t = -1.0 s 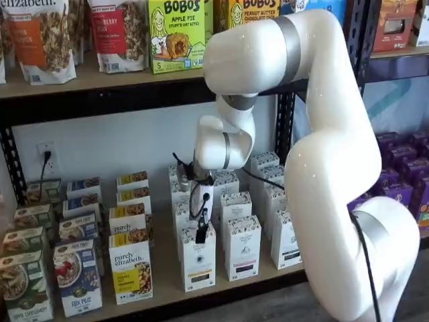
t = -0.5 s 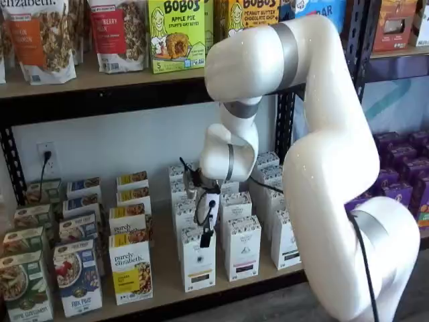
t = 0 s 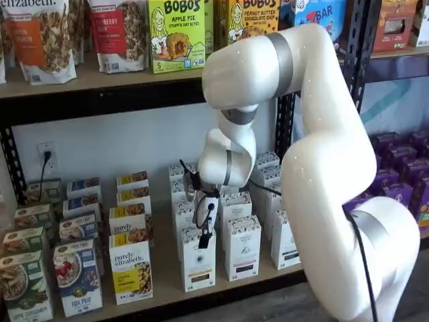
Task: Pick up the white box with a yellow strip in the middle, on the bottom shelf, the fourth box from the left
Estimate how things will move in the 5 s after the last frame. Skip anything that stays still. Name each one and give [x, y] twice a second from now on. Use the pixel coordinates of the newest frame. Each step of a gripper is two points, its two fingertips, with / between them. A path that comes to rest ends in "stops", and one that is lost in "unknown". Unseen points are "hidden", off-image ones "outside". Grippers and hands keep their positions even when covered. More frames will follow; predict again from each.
gripper: [203, 246]/[197, 224] [202, 243]/[197, 221] [203, 244]/[197, 224] [204, 248]/[198, 228] [203, 252]/[198, 232] [203, 252]/[198, 234] [204, 251]/[199, 236] [204, 251]/[199, 236] [203, 250]/[200, 239] [205, 252]/[201, 241] [207, 256]/[203, 244]

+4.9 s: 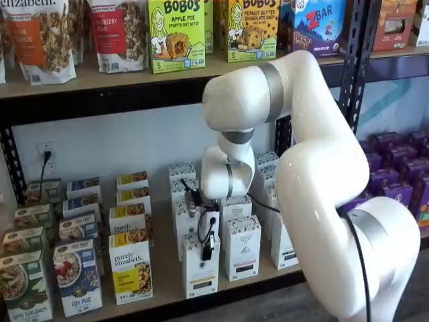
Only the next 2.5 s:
white box with yellow strip: [201, 264] [203, 270] [207, 271] [211, 268] [216, 260] [222, 251]
gripper: [206, 255]/[203, 244] [209, 261]/[205, 248] [213, 262]/[208, 248] [219, 259]/[214, 245] [224, 249]/[219, 234] [230, 237]/[224, 223]

